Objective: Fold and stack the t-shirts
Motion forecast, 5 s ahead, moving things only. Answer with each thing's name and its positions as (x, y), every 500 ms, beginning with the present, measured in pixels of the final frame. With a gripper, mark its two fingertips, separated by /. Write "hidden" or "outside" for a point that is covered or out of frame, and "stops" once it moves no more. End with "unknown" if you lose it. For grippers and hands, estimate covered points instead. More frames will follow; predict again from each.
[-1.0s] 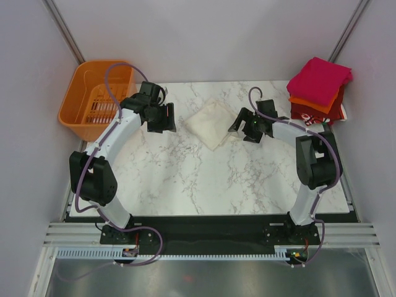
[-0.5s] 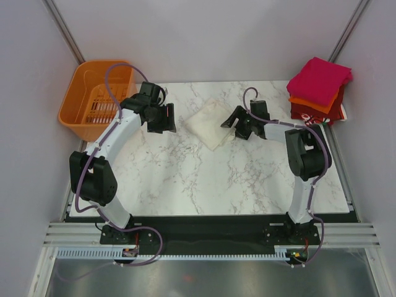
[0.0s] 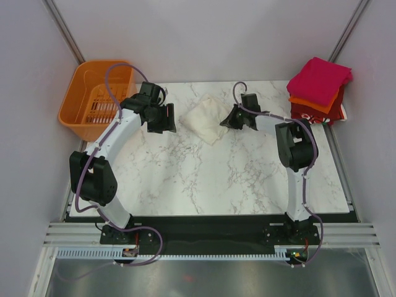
folded cream t-shirt: (207, 119) (231, 114) (235, 115) (238, 117) (239, 116) (242, 112) (255, 93) (266, 85) (306, 65) (319, 71) (321, 74)
robot's right gripper: (224, 124)/(224, 124) (254, 105)/(254, 105) (251, 114)/(254, 115) (253, 129)/(270, 135) (253, 114)/(267, 123) (256, 114)/(257, 114) (264, 75)/(264, 75) (271, 72)/(272, 72) (334, 50)/(334, 50) (344, 63)/(345, 64) (349, 73)/(362, 84)

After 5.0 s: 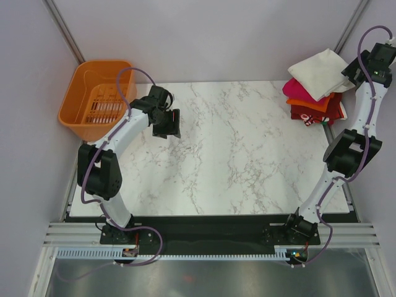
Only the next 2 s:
robot's left gripper: (167, 137)/(180, 137) (168, 137)/(180, 137) (168, 136)/(180, 136) (166, 134)/(179, 134) (159, 125)/(172, 124)
robot's right gripper: (349, 73)/(362, 84) (366, 63)/(385, 79) (384, 37)/outside (323, 87)/(343, 102) (305, 103)/(327, 115)

